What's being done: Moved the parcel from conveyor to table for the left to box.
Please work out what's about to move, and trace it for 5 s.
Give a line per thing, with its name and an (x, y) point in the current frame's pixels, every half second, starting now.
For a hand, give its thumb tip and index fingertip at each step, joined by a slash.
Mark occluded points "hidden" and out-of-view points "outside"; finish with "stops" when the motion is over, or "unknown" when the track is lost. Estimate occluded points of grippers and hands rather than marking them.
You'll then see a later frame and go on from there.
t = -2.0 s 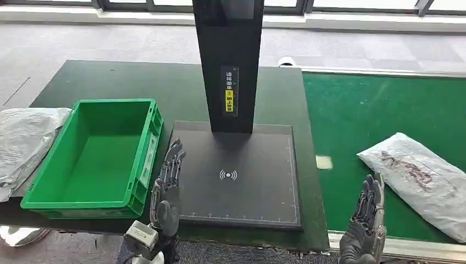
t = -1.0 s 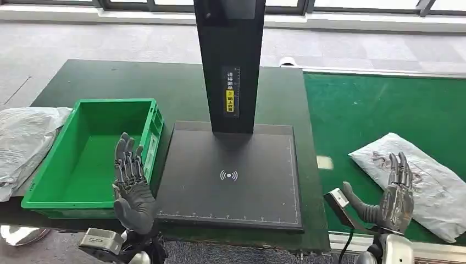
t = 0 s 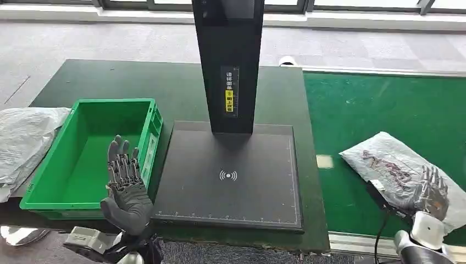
grey mailer parcel with faded red mark: (404, 181) (399, 179) (392, 176) (379, 169) (367, 159) (369, 131) (266, 175) (214, 177) (215, 174) (221, 175) (223, 176)
grey mailer parcel with small red mark: hidden (464, 149) (463, 156) (461, 164) (460, 168) (458, 172) (456, 176) (453, 180) (451, 182) (449, 183) (447, 184)
left robot hand: (104, 203)/(117, 136) (94, 209)/(97, 139) (89, 215)/(89, 142) (84, 221)/(81, 146) (78, 226)/(73, 149) (86, 225)/(88, 145) (103, 215)/(112, 137) (109, 210)/(115, 136) (120, 207)/(125, 136) (132, 203)/(138, 137) (157, 202)/(158, 139)
right robot hand: (386, 194)/(425, 167) (379, 190)/(405, 173) (371, 182)/(389, 173) (364, 171)/(381, 161) (361, 159)/(381, 149) (381, 149)/(399, 141) (310, 186)/(310, 152) (255, 178)/(254, 148) (239, 180)/(250, 134) (235, 193)/(250, 136) (244, 203)/(262, 145)

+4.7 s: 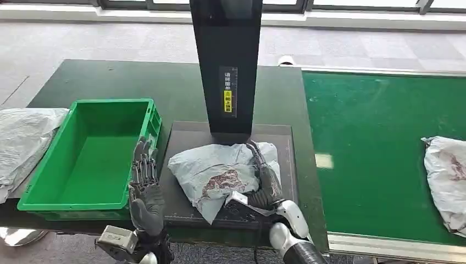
grey mailer parcel with faded red mark: (222, 176) (224, 176) (226, 175) (229, 174) (236, 171) (238, 173) (229, 172) (174, 156) (119, 140) (76, 130) (86, 147)
grey mailer parcel with small red mark: (448, 184) (446, 184) (444, 185) (441, 186) (438, 187) (435, 187) (431, 187) (427, 187) (423, 187) (419, 187) (413, 187)
left robot hand: (136, 202)/(143, 137) (170, 201)/(168, 141) (204, 200)/(193, 144) (233, 200)/(219, 151) (239, 199)/(246, 165) (239, 193)/(241, 173) (227, 188)/(227, 168) (170, 172)/(158, 156) (112, 155)/(89, 144) (69, 144)/(37, 135) (87, 151)/(53, 133)
right robot hand: (235, 200)/(248, 142) (250, 206)/(271, 147) (265, 212)/(294, 152) (277, 214)/(313, 152) (278, 206)/(317, 136) (278, 208)/(317, 137) (275, 209)/(314, 139) (281, 208)/(325, 138) (288, 208)/(336, 137) (292, 208)/(343, 137) (290, 211)/(338, 137)

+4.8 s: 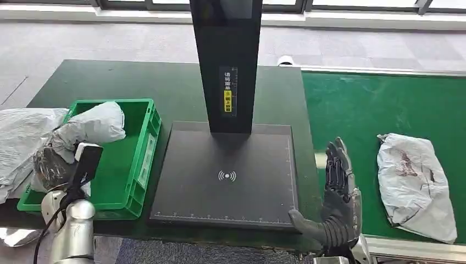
grey mailer parcel with faded red mark: (77, 140) (100, 157) stops
grey mailer parcel with small red mark: (415, 187) (410, 187) (404, 187) (399, 186) (394, 186) (389, 185) (383, 185) (376, 182) (369, 180) (362, 176) (358, 176)
grey mailer parcel with large red mark: hidden hidden hidden hidden (464, 155) (463, 157) (461, 162) (459, 167) (457, 173) (454, 179) (453, 183)
left robot hand: (77, 149)/(48, 139) (102, 154)/(60, 123) (114, 135)/(68, 106) (90, 155)/(58, 116) (100, 193)/(97, 131) (119, 222)/(139, 141) (128, 239)/(160, 145) (135, 241)/(163, 148) (141, 244)/(167, 150) (143, 246)/(169, 152) (141, 249)/(166, 152)
right robot hand: (291, 211)/(339, 138) (288, 210)/(337, 136) (291, 213)/(340, 142) (289, 200)/(337, 140) (310, 191)/(355, 146) (344, 194)/(385, 161) (378, 203)/(414, 176) (369, 204)/(397, 183) (360, 205)/(381, 190) (350, 199)/(366, 187) (346, 196)/(361, 189)

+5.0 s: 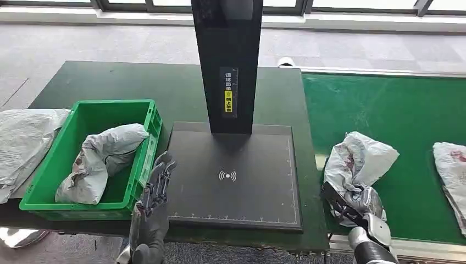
grey mailer parcel with small red mark: (358, 176) (326, 161) (293, 145) (265, 151) (239, 171) (229, 183) (229, 188) (229, 192) (230, 190) (229, 190) (212, 184)
grey mailer parcel with large red mark: (453, 183) (451, 185) (450, 187) (448, 189) (446, 190) (443, 191) (441, 191) (437, 191) (433, 192) (429, 191) (425, 191)
left robot hand: (141, 249)/(166, 152) (142, 250)/(168, 153) (143, 251)/(171, 153) (149, 247)/(178, 152) (159, 240)/(189, 151) (172, 228)/(194, 149) (188, 214)/(195, 146) (217, 206)/(210, 150) (250, 227)/(249, 181) (248, 233)/(254, 200) (237, 221)/(243, 196)
right robot hand: (346, 196)/(361, 189) (322, 189)/(336, 179) (298, 181)/(311, 169) (277, 183)/(287, 168) (257, 192)/(265, 174) (265, 202)/(283, 173) (290, 212)/(328, 168) (319, 224)/(379, 166) (331, 229)/(397, 164) (326, 228)/(390, 156) (329, 230)/(396, 157)

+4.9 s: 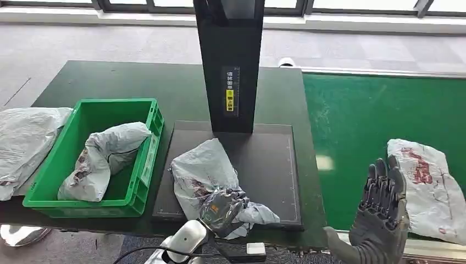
grey mailer parcel with small red mark: (215, 190) (199, 163) (168, 152) (136, 142) (104, 132) (89, 138) (80, 141) (78, 143) (91, 143) stops
grey mailer parcel with large red mark: (425, 191) (422, 190) (418, 190) (414, 190) (409, 190) (399, 189) (395, 189) (391, 189) (386, 189) (382, 189) (377, 189)
left robot hand: (240, 225)/(246, 200) (226, 204)/(232, 180) (205, 184)/(204, 161) (184, 163)/(176, 143) (163, 142)/(148, 124) (152, 132)/(132, 119) (129, 127)/(100, 109) (105, 122)/(68, 101) (84, 115)/(36, 97) (77, 141)/(47, 108) (94, 184)/(98, 127)
right robot hand: (328, 229)/(393, 156) (333, 233)/(406, 160) (333, 233)/(405, 162) (334, 234)/(404, 163) (334, 235)/(403, 164) (326, 229)/(385, 156) (317, 221)/(372, 147) (310, 214)/(362, 139) (312, 205)/(367, 135) (317, 206)/(378, 143) (319, 208)/(381, 153)

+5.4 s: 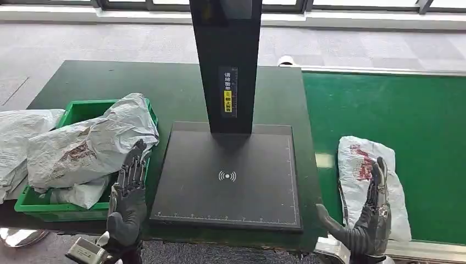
grey mailer parcel with large red mark: (373, 189) (368, 189) (364, 188) (360, 188) (354, 187) (350, 186) (368, 172) (399, 149) (370, 146) (301, 157) (232, 167)
left robot hand: (114, 216)/(141, 141) (128, 223)/(159, 147) (141, 230)/(177, 153) (147, 230)/(184, 153) (150, 229)/(187, 154) (151, 229)/(187, 154) (148, 230)/(183, 154) (144, 230)/(177, 152) (143, 228)/(175, 150) (144, 223)/(177, 148) (144, 219)/(178, 147)
right robot hand: (319, 206)/(380, 158) (331, 211)/(386, 176) (343, 217)/(393, 195) (356, 228)/(402, 207) (358, 230)/(400, 208) (357, 227)/(384, 211) (379, 224)/(398, 215) (413, 219)/(436, 216) (385, 212)/(407, 208) (316, 203)/(332, 193) (248, 195)/(258, 179)

